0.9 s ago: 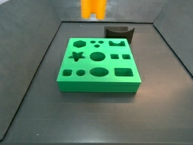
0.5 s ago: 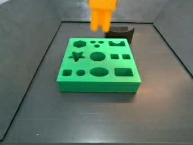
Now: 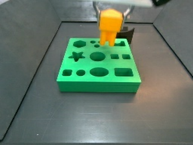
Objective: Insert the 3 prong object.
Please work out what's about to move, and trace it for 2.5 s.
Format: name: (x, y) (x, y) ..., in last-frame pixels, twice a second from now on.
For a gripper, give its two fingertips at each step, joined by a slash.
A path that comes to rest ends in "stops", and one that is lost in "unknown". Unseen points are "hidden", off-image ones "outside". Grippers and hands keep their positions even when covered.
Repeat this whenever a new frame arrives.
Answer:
orange three-prong peg: (110, 26) (103, 28) (94, 29) (96, 28) (97, 30) (97, 31)
robot gripper: (99, 27)/(122, 28) (93, 28)/(115, 31) (85, 28)/(104, 33) (87, 27)/(105, 34) (91, 29)/(103, 36) (94, 30)/(102, 39)

